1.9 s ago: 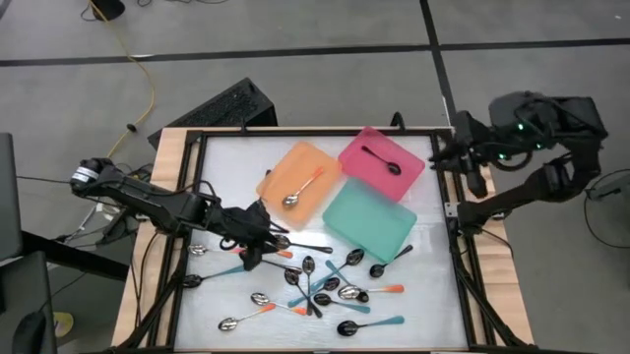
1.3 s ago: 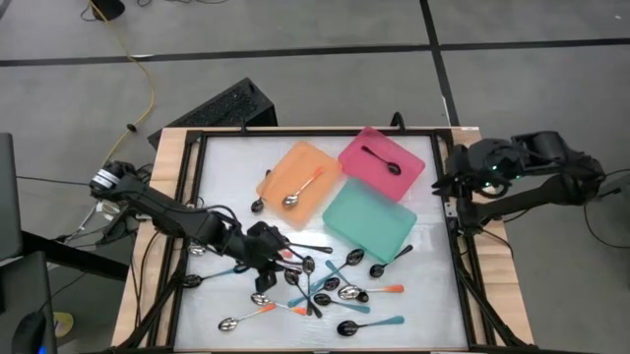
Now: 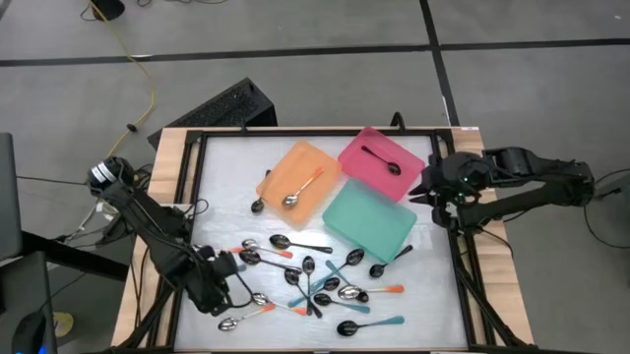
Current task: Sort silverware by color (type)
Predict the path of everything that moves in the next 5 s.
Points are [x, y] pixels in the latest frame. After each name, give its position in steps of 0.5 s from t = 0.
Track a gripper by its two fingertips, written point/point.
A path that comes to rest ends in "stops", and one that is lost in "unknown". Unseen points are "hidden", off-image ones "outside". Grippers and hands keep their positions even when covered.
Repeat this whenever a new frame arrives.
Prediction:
black spoon with teal handle: [215, 275] [215, 275] [216, 274] [218, 274] [235, 273] [258, 228] [283, 181] [301, 185] [309, 187] [310, 187] [322, 185]
robot's left gripper: [226, 281]/[229, 289] [212, 274]/[214, 282] [211, 270]/[212, 277] [213, 275]/[213, 276] [233, 284]/[233, 284] [260, 228]/[260, 228] [288, 184]/[288, 184] [311, 191]/[311, 191] [311, 191]/[311, 191] [311, 192]/[311, 192] [309, 190]/[310, 197]
robot's right gripper: [408, 202]/[408, 195] [398, 199]/[399, 193] [383, 205]/[384, 199] [381, 206]/[382, 200] [377, 203]/[378, 197] [360, 182]/[360, 175] [329, 172]/[330, 160] [306, 186]/[306, 169] [305, 185]/[305, 173] [305, 182]/[305, 181] [316, 171]/[316, 171]

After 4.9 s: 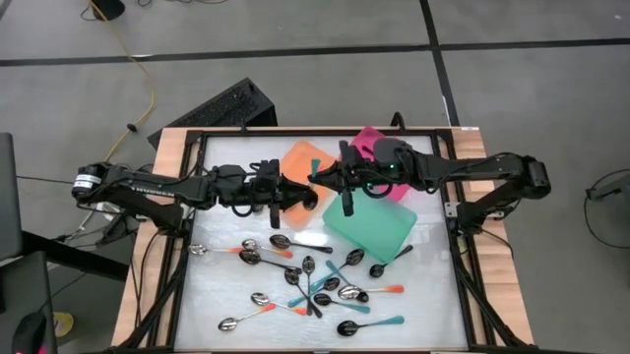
black spoon with teal handle: [313, 185] [355, 184] [359, 200] [364, 217] [364, 224] stops
robot's left gripper: [310, 190]/[311, 195] [290, 180]/[294, 188] [279, 174]/[283, 180] [281, 177]/[285, 184] [281, 179]/[285, 186] [282, 186]/[285, 194] [264, 212]/[267, 220] [267, 217]/[270, 225] [262, 218]/[263, 227] [257, 224]/[258, 232] [257, 225]/[258, 233]
robot's right gripper: [311, 176]/[311, 176] [349, 184]/[349, 184] [362, 215]/[362, 214] [357, 223]/[357, 223] [356, 221]/[357, 219] [355, 220]/[356, 214] [362, 203]/[363, 197] [361, 183]/[361, 177] [363, 151]/[363, 145] [364, 143]/[364, 137] [366, 142]/[367, 136]

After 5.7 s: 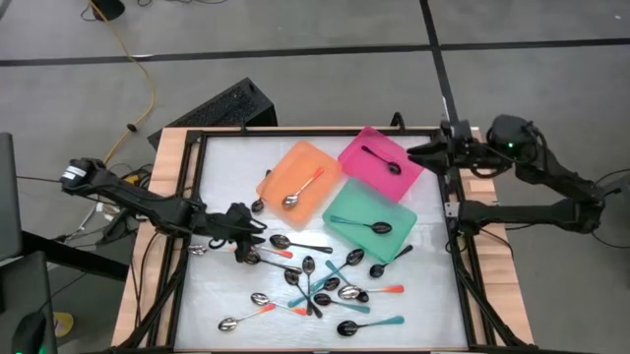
silver spoon with orange handle: [267, 249] [267, 249] [267, 249] [267, 249] [268, 243] [268, 234] [271, 192] [273, 179] [293, 179] [300, 181] [303, 179]
robot's left gripper: [263, 234]/[265, 241] [266, 236]/[268, 244] [266, 242]/[267, 250] [268, 247]/[268, 253] [267, 252]/[267, 252] [271, 234]/[271, 234] [276, 191]/[276, 191] [275, 176]/[275, 176] [299, 180]/[299, 180] [307, 178]/[307, 178] [308, 180]/[308, 180]
robot's right gripper: [406, 159]/[406, 152] [407, 174]/[407, 167] [407, 174]/[407, 168] [407, 172]/[407, 166] [407, 172]/[407, 166] [401, 170]/[401, 164] [337, 159]/[338, 153] [301, 173]/[299, 166] [298, 174]/[295, 162] [296, 174]/[295, 165] [296, 172]/[296, 171]

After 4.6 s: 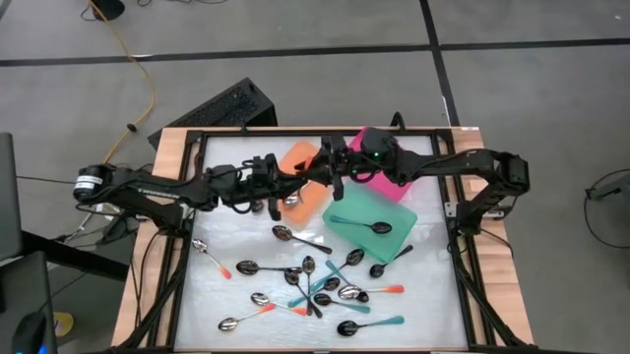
silver spoon with orange handle: [301, 181] [303, 178] [314, 169] [315, 168] [305, 178] [300, 183] stops
robot's left gripper: [308, 180]/[308, 180] [305, 181]/[305, 182] [270, 171]/[273, 175] [261, 166]/[265, 170] [257, 165]/[261, 169] [255, 167]/[259, 171] [255, 168]/[259, 172] [257, 177]/[261, 183] [250, 219]/[251, 227] [253, 240]/[254, 248] [267, 257]/[266, 266]
robot's right gripper: [296, 174]/[295, 168] [297, 169]/[297, 168] [305, 159]/[305, 159] [301, 163]/[301, 163] [289, 177]/[289, 177] [292, 187]/[292, 186] [293, 190]/[293, 187] [288, 191]/[286, 181] [308, 153]/[306, 138] [365, 135]/[367, 118] [384, 146]/[384, 130]

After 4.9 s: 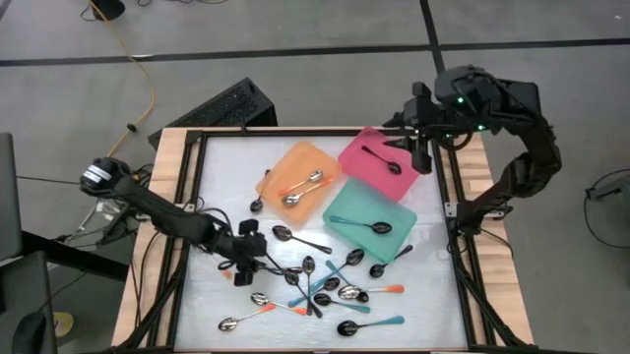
black spoon: [269, 268] [269, 268] [267, 261] [265, 253] [272, 230] [291, 206] [310, 183] [325, 180] [340, 182] [346, 182] [347, 181]
robot's left gripper: [266, 255]/[266, 264] [270, 265]/[269, 274] [267, 270]/[267, 270] [263, 263]/[263, 263] [272, 220]/[272, 220] [274, 177]/[274, 177] [307, 177]/[307, 177] [342, 184]/[342, 184] [348, 184]/[348, 184] stops
robot's right gripper: [383, 145]/[384, 129] [385, 148]/[386, 131] [387, 149]/[387, 132] [390, 152]/[391, 135] [400, 151]/[399, 133] [392, 165]/[390, 147] [372, 165]/[374, 150] [354, 173]/[354, 158] [349, 183]/[348, 168] [349, 184]/[347, 169] [335, 184]/[334, 179]

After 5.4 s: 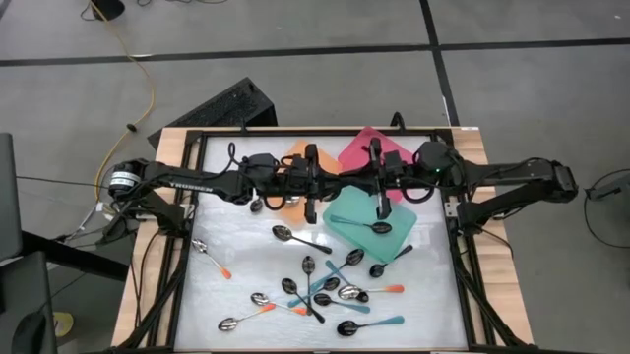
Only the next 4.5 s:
black spoon: [348, 180] [357, 164] [373, 156] [379, 158] [378, 165] [380, 171] [381, 173] stops
pink tray: [381, 163] [381, 163] [381, 163] [382, 164] [384, 167] [392, 171] stops
robot's left gripper: [348, 182]/[348, 182] [341, 176]/[343, 183] [319, 162]/[322, 170] [317, 166]/[320, 174] [316, 167]/[320, 175] [314, 170]/[318, 177] [313, 166]/[317, 174] [312, 168]/[315, 175] stops
robot's right gripper: [342, 178]/[342, 177] [343, 165]/[343, 164] [364, 145]/[364, 145] [373, 157]/[374, 157] [372, 164]/[373, 163] [373, 168]/[374, 167] [381, 172]/[381, 170] [376, 169]/[377, 167] [375, 174]/[377, 169] [377, 154]/[380, 150]

